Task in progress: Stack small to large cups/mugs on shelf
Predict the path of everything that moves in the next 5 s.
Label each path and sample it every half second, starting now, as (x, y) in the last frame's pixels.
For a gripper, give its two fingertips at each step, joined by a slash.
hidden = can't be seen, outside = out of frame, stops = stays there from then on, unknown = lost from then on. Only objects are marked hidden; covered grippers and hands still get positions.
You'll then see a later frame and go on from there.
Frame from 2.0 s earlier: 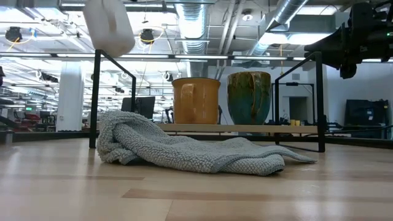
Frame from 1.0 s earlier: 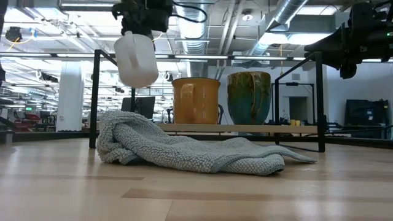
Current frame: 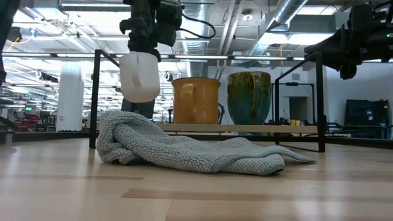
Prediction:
white mug: (139, 77) (143, 84) (144, 90) (143, 92) (143, 91) (142, 90) (142, 96) (147, 100) stops
robot's left gripper: (144, 77)/(144, 77) (147, 85)/(147, 85) (148, 86)/(148, 86) (147, 88)/(147, 88) (147, 88)/(147, 88) (147, 87)/(147, 87) (153, 88)/(153, 88) (152, 98)/(152, 98) (152, 98)/(152, 98) (154, 99)/(154, 99) (156, 101)/(154, 100)

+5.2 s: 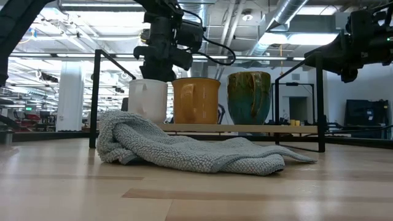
robot's left gripper: (156, 101)/(153, 100) (153, 100)/(150, 97) (156, 91)/(152, 88) (161, 71)/(159, 66) (173, 5)/outside outside (145, 21)/(145, 15) (128, 32)/(129, 27) (114, 43)/(116, 37) (111, 61)/(113, 55) (112, 71)/(114, 65)
robot's right gripper: (304, 56)/(305, 63) (304, 56)/(305, 63) (304, 56)/(305, 63) (304, 56)/(305, 63) (305, 38)/(305, 47) (312, 11)/(311, 20) (310, 20)/(311, 27) (299, 43)/(303, 48) (300, 50)/(303, 56) (301, 58)/(303, 63) (300, 63)/(302, 69)

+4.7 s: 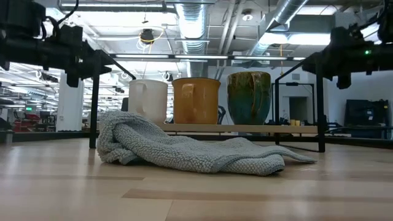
robot's left gripper: (112, 67)/(114, 61) (112, 74)/(114, 68) (109, 88)/(112, 82) (109, 88)/(112, 82) (109, 88)/(112, 82) (109, 88)/(112, 83) (108, 74)/(110, 70) (107, 71)/(109, 67) stops
robot's right gripper: (300, 62)/(302, 67) (300, 64)/(302, 69) (299, 71)/(302, 76) stops

